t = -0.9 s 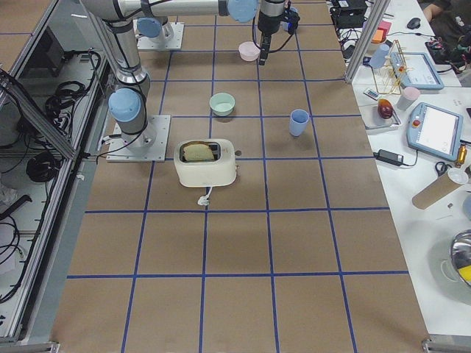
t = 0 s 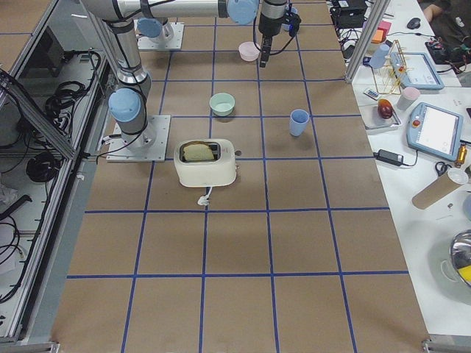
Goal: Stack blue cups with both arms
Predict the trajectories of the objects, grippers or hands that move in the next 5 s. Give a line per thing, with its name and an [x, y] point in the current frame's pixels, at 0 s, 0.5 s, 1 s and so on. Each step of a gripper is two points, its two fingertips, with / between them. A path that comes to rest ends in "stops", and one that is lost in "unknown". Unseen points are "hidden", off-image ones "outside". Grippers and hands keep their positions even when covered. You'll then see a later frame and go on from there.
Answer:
blue cup: [298, 123] [298, 123] [298, 123] [298, 123] [297, 123] [297, 123] [297, 123] [292, 108] [285, 86] [279, 70] [277, 60]
blue cup: [288, 20] [288, 20] [288, 20] hidden [288, 21] [284, 38] [277, 62] [274, 69] stops
left gripper: [263, 67]/[263, 63] [265, 71]/[266, 67] [274, 82]/[275, 77] [292, 107]/[292, 101] [304, 127]/[303, 121] [302, 129]/[302, 124] [300, 128]/[300, 124] [294, 112]/[294, 108] [287, 90]/[287, 86] [280, 73]/[281, 69] [277, 63]/[278, 60]
right gripper: outside outside outside outside [290, 21]/[290, 17] [285, 36]/[285, 33] [276, 57]/[277, 54] [274, 56]/[275, 53] [275, 46]/[275, 42] [277, 35]/[277, 32] outside

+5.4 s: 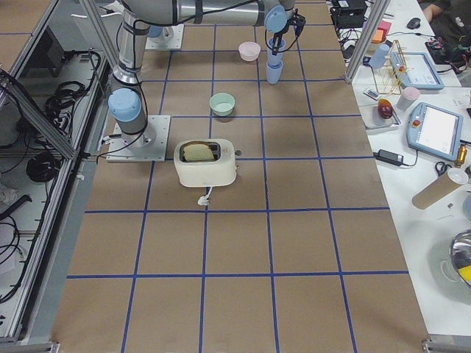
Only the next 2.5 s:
blue cup: [275, 51] [275, 53] [275, 59] [275, 65] stops
left gripper: [274, 54]/[274, 51] [275, 56]/[275, 53] [275, 58]/[275, 54] [274, 61]/[274, 57] [272, 64]/[272, 59] [269, 66]/[270, 62]

